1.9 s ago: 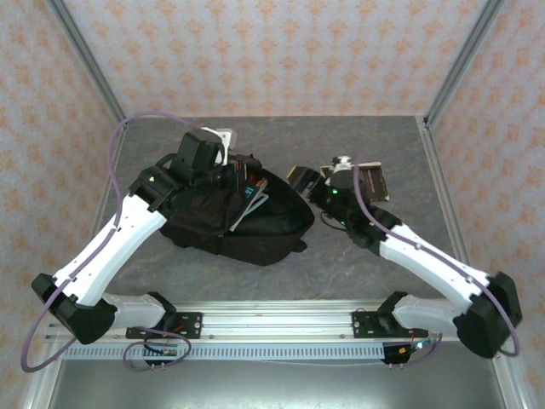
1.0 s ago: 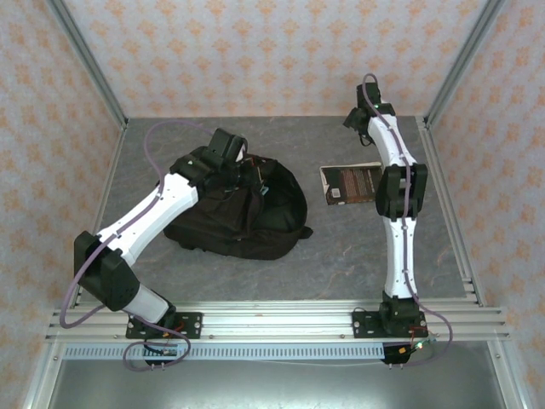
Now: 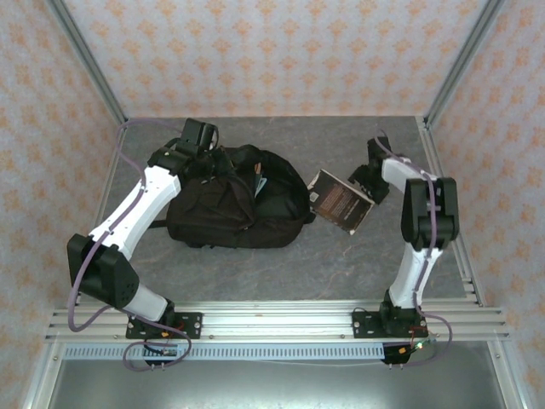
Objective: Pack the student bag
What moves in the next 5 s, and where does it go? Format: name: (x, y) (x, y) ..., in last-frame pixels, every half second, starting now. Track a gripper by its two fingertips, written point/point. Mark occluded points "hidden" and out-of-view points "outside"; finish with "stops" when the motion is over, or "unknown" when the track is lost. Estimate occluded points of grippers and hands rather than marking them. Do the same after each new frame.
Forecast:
dark brown paperback book: (340, 201) (323, 210) (318, 211) (307, 208) (292, 202) (288, 200) (299, 202) (311, 204) (323, 206) (320, 195) (311, 178)
left gripper: (230, 163)/(228, 166) (229, 162)/(228, 166) (233, 164)/(231, 167) (239, 167)/(237, 170) (246, 170)/(244, 173) (247, 171)/(245, 174) (252, 172)/(249, 177) (274, 177)/(268, 188) (296, 183)/(287, 199) (303, 178)/(295, 192) (301, 167)/(297, 174)
right gripper: (350, 180)/(368, 199) (332, 204)/(347, 220) (326, 207)/(340, 219) (320, 207)/(332, 218) (309, 204)/(318, 215) (306, 206)/(314, 215) (316, 205)/(324, 214) (326, 201)/(332, 208) (336, 197)/(341, 202) (336, 189)/(341, 199) (332, 184)/(340, 202)

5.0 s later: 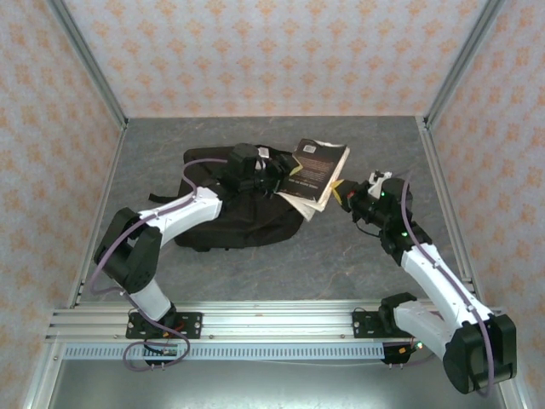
dark brown paperback book: (310, 177) (290, 179) (277, 177) (269, 177) (271, 184) (301, 176) (376, 177) (395, 192) (384, 198) (358, 196) (319, 194)
left gripper: (301, 166)/(297, 173) (286, 165)/(284, 170) (276, 165)/(274, 170) (267, 168)/(266, 172) (262, 172)/(261, 175) (263, 165)/(262, 172) (301, 165)/(296, 173) (316, 178)/(309, 182) (306, 177)/(302, 179) (290, 169)/(287, 172) (271, 161)/(270, 165)
right gripper: (331, 184)/(340, 202) (332, 183)/(344, 204) (314, 164)/(324, 181) (295, 153)/(301, 164) (284, 168)/(288, 172) (314, 169)/(317, 173) (379, 185)/(382, 189) (390, 200)/(392, 205) (379, 203)/(382, 208) (360, 198)/(363, 203) (331, 193)/(334, 197)

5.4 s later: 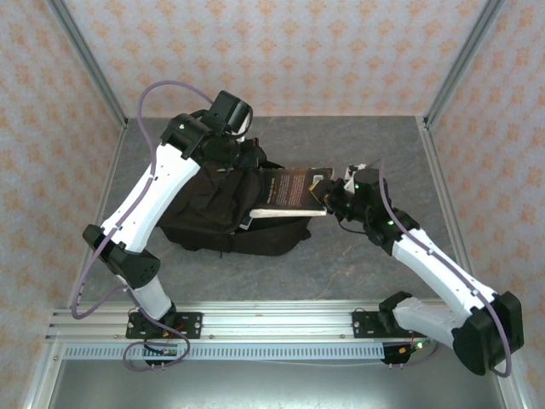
left gripper: (258, 155)/(257, 159) (258, 158)/(258, 163) (259, 162)/(258, 166) (255, 165)/(253, 171) (216, 170)/(212, 179) (190, 181)/(185, 192) (187, 192)/(181, 204) (188, 194)/(181, 206) (191, 199)/(184, 211) (195, 208)/(188, 221) (199, 218)/(192, 231)
right gripper: (310, 188)/(313, 193) (298, 184)/(302, 191) (286, 179)/(290, 189) (282, 186)/(287, 197) (242, 227)/(248, 234) (221, 245)/(225, 253) (219, 234)/(222, 246) (212, 233)/(216, 244) (220, 238)/(223, 245) (232, 239)/(235, 245) (245, 241)/(248, 245)

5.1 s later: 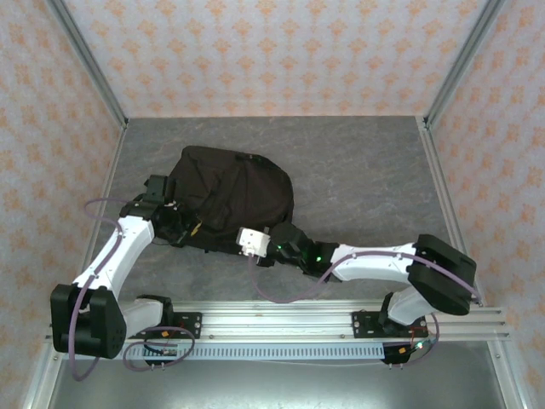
black backpack: (227, 200) (237, 194) (252, 189) (255, 190) stops
left gripper: (199, 220)/(193, 233) (206, 209)/(201, 216) (215, 194)/(208, 203) (216, 195)/(206, 208) (222, 206)/(214, 218) (225, 212)/(218, 222) (225, 216)/(220, 224) (225, 219)/(221, 225) (223, 217)/(220, 222) stops
right gripper: (248, 241)/(250, 245) (257, 240)/(259, 244) (242, 240)/(245, 245) (227, 233)/(231, 240) (228, 233)/(230, 240) (229, 233)/(230, 239) (230, 233)/(230, 239) (230, 233)/(231, 239) (246, 237)/(247, 242) (258, 236)/(259, 241) (252, 243)/(254, 249)

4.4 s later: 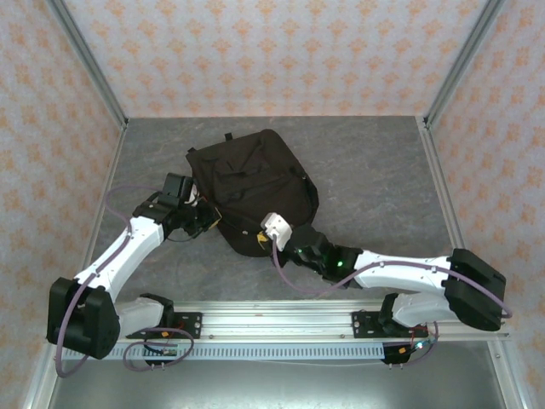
right gripper: (259, 234)/(260, 239) (254, 244)/(255, 249) (246, 241)/(248, 249) (247, 234)/(250, 242) (275, 218)/(279, 223) (276, 190)/(278, 214) (246, 214)/(248, 231) (237, 221)/(240, 236) (235, 221)/(240, 236) (234, 222)/(240, 237) (243, 227)/(245, 237)

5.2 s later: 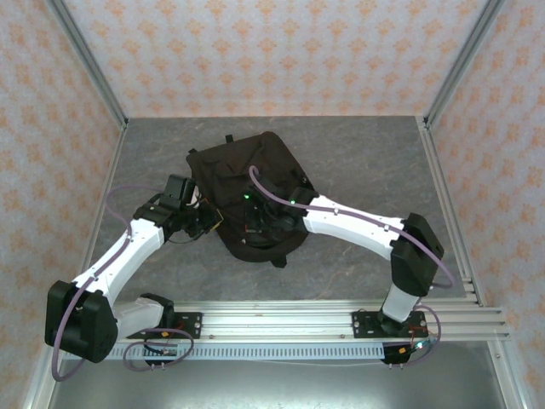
black backpack: (254, 194) (254, 194) (252, 194) (250, 193) (246, 194) (241, 196) (237, 197) stops
left gripper: (222, 218)/(220, 222) (222, 216)/(220, 222) (218, 215)/(215, 220) (213, 214)/(210, 219) (211, 217)/(207, 224) (210, 220)/(203, 230) (209, 223)/(199, 236) (202, 230)/(197, 236) (198, 231)/(194, 236) (195, 230)/(192, 235) (193, 229)/(189, 234)
right gripper: (246, 229)/(247, 237) (254, 240)/(255, 244) (262, 237)/(263, 241) (271, 234)/(272, 238) (260, 230)/(261, 235) (243, 226)/(245, 232) (227, 222)/(229, 229) (228, 233)/(230, 237) (238, 241)/(241, 243) (258, 237)/(261, 240) (279, 219)/(281, 222)

